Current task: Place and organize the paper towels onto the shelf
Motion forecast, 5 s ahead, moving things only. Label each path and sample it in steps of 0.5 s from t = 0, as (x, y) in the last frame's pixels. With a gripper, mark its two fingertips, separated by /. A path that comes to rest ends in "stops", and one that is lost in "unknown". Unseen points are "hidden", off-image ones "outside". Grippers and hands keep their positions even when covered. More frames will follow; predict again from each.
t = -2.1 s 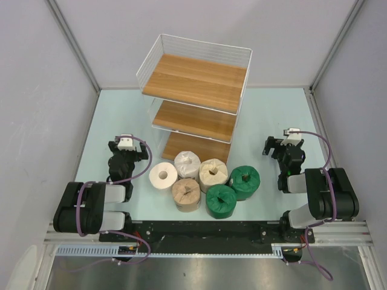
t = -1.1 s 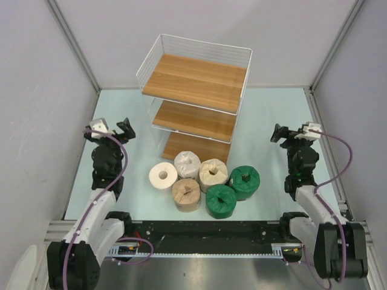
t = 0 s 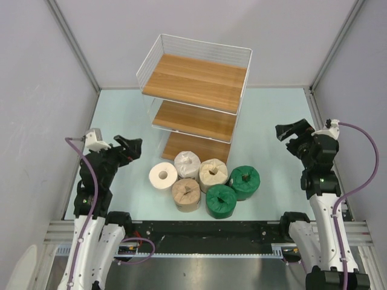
unwrapped white paper roll: (163, 178) (163, 178) (163, 178) (163, 178) (163, 178) (163, 178) (162, 177) (156, 160) (155, 133) (178, 83) (210, 62)
robot's left gripper: (123, 146)/(140, 139) (142, 163)/(160, 159) (139, 172)/(158, 165) (144, 173)/(161, 168) (145, 175)/(161, 171) (149, 179)/(162, 175) (148, 179)/(158, 176) (136, 160)/(146, 158) (136, 127)/(145, 127) (156, 67)/(165, 68) (192, 56)/(203, 56)
robot's right gripper: (278, 126)/(291, 138) (243, 157)/(261, 164) (251, 168)/(270, 176) (253, 168)/(272, 176) (253, 168)/(272, 176) (253, 169)/(272, 178) (254, 171)/(272, 180) (253, 171)/(272, 180) (253, 172)/(272, 181) (256, 172)/(274, 182) (258, 173)/(276, 183)

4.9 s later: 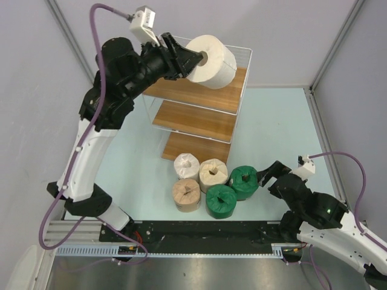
unwrapped white paper roll: (210, 62) (206, 64) (203, 69) stops
robot's left gripper: (190, 55)/(201, 54) (186, 57)/(198, 56) (184, 61)/(197, 61) (180, 57)/(201, 57) (146, 54)/(170, 53) (159, 156)/(177, 157) (168, 162)/(184, 160) (165, 161)/(182, 158) (168, 166)/(184, 163) (171, 168)/(187, 166) (175, 167)/(184, 166)

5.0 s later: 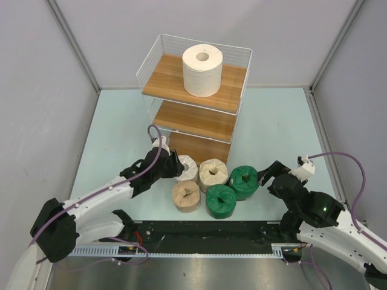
unwrapped white paper roll: (203, 70) (203, 70) (203, 70) (203, 70) (205, 68) (205, 68) (205, 68) (206, 68) (209, 70) stops
white wrapped paper roll: (186, 171) (180, 155) (157, 136) (155, 87) (162, 64) (156, 51) (163, 39) (173, 39) (176, 41) (173, 50) (175, 55)
robot's left gripper: (174, 167)/(183, 167) (164, 150)/(173, 150) (139, 126)/(148, 127) (136, 77)/(147, 76) (144, 55)/(158, 53) (132, 45)/(147, 42) (143, 31)/(157, 29) (157, 30)/(170, 28) (159, 33)/(173, 32) (151, 41)/(165, 39) (160, 45)/(173, 44)

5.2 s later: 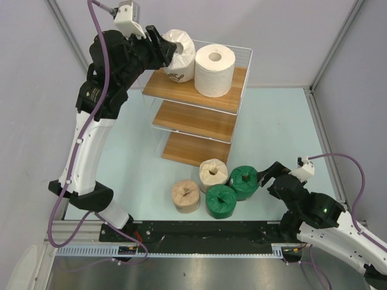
white wrapped paper roll: (178, 56) (183, 60) (183, 63) stops
brown wrapped paper roll: (186, 196) (186, 196) (186, 196) (186, 196) (186, 196) (186, 196) (186, 196) (186, 196) (186, 197) (181, 173) (180, 145)
robot's left gripper: (163, 46)/(176, 45) (168, 48)/(182, 47) (165, 50)/(188, 49) (148, 47)/(172, 43) (132, 100)/(151, 98) (160, 165)/(176, 163) (169, 178)/(184, 178) (173, 189)/(186, 190) (175, 190)/(185, 191) (175, 182)/(184, 183) (162, 138)/(171, 138)

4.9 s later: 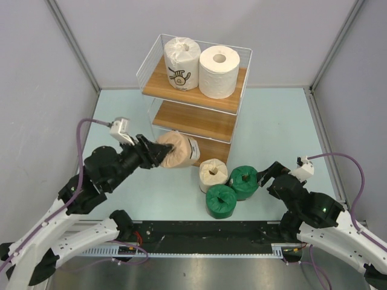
brown wrapped paper roll: (177, 150) (187, 132) (196, 119) (203, 116) (207, 114) (209, 113) (209, 111) (209, 108) stops
robot's left gripper: (163, 145)/(172, 145) (178, 123)/(188, 122) (180, 112)/(191, 111) (186, 111)/(196, 109) (191, 109)/(201, 107) (188, 112)/(207, 109) (188, 113)/(208, 109) (186, 112)/(206, 108) (178, 123)/(196, 122) (186, 165)/(203, 164) (195, 170)/(211, 170)

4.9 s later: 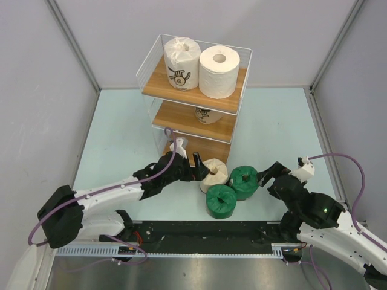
robot's left gripper: (193, 170)/(209, 170) (199, 166)/(215, 166) (197, 168)/(212, 169) (199, 169)/(214, 170) (199, 169)/(213, 170) (201, 171)/(214, 172) (199, 164)/(211, 165) (194, 166)/(211, 168) (195, 170)/(212, 172) (202, 170)/(212, 171) (198, 171)/(207, 172)

